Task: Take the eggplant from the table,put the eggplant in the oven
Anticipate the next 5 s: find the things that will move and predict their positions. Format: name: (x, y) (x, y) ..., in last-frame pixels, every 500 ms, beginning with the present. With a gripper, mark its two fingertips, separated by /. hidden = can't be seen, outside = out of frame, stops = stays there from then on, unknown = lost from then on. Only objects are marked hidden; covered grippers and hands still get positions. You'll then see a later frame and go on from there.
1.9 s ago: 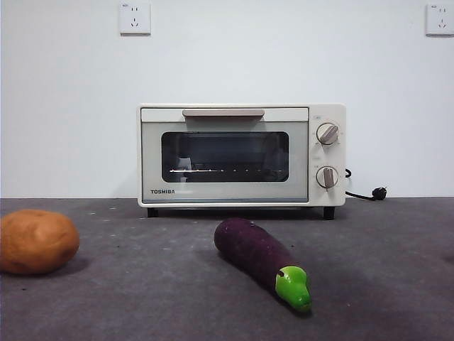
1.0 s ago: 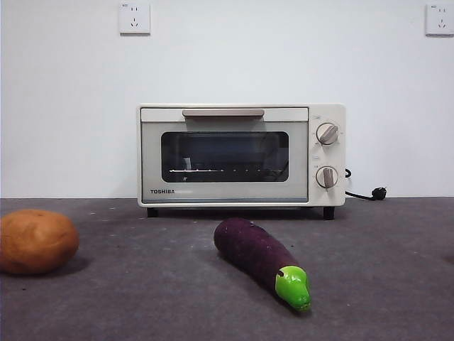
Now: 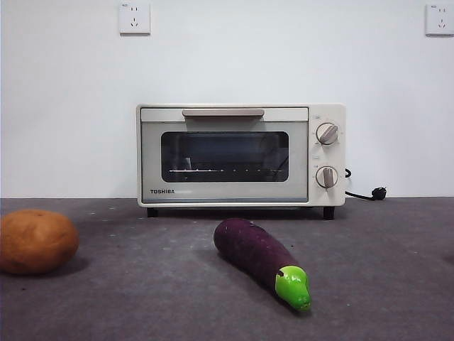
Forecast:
left gripper: outside outside outside outside outside outside (175, 34)/(178, 30) (188, 74)/(191, 71) (204, 104)/(207, 101) (209, 109)/(212, 106) (227, 113)/(230, 110)

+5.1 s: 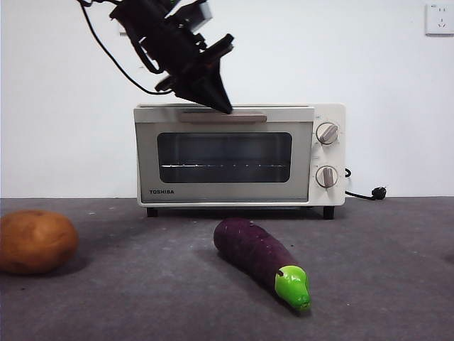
oven door with glass window: (224, 156) (223, 161) (223, 190) (223, 208) stops
left gripper: (229, 114)/(233, 110) (258, 131)/(262, 126) (278, 128)/(283, 124) (287, 125)/(292, 120) outside outside outside outside outside outside outside
right gripper: outside outside outside outside outside outside outside outside outside (265, 80)/(343, 111) (220, 231)/(316, 239)

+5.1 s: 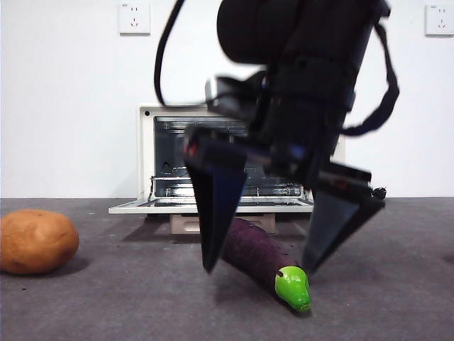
purple eggplant: (259, 260) (255, 259) (238, 168) (249, 127) (244, 142) (252, 148) (254, 154) (251, 163) stops
right gripper: (209, 271)/(309, 273) (249, 285)/(296, 273) (239, 190)/(274, 182) (249, 142)/(278, 142) (238, 153)/(259, 157) (241, 157)/(260, 162) (242, 155)/(266, 162) (241, 155)/(270, 164) outside outside outside

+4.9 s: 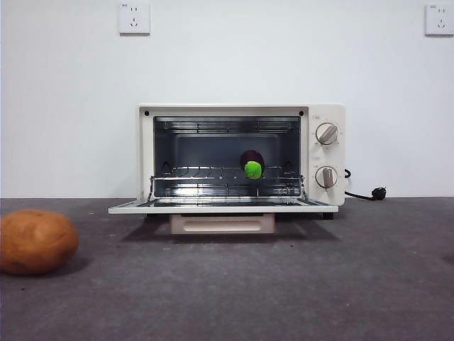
purple eggplant: (253, 163) (253, 163) (253, 163) (253, 163) (253, 163) (253, 163) (253, 163) (253, 163) (253, 163) (252, 158) (249, 153)
oven door with glass window: (223, 208) (223, 208) (223, 208) (223, 208) (223, 208) (223, 208) (223, 208) (223, 208) (223, 206) (224, 189) (224, 166)
left gripper: outside outside outside outside (75, 39)/(79, 35) (70, 134)/(75, 129) (83, 202)/(88, 197) (105, 222)/(110, 217) (119, 230)/(123, 225) (132, 211)/(136, 205) (147, 169)/(149, 164)

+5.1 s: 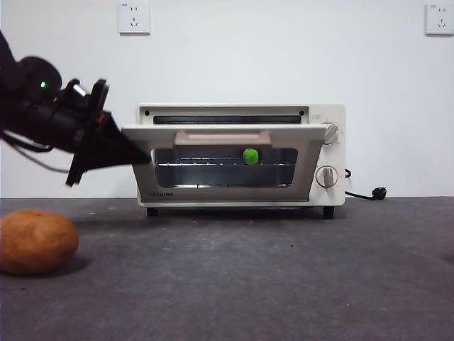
left gripper: (148, 163)/(151, 158) (153, 131)/(155, 126) (153, 126)/(155, 121) (150, 85)/(151, 80) outside outside outside outside outside outside outside

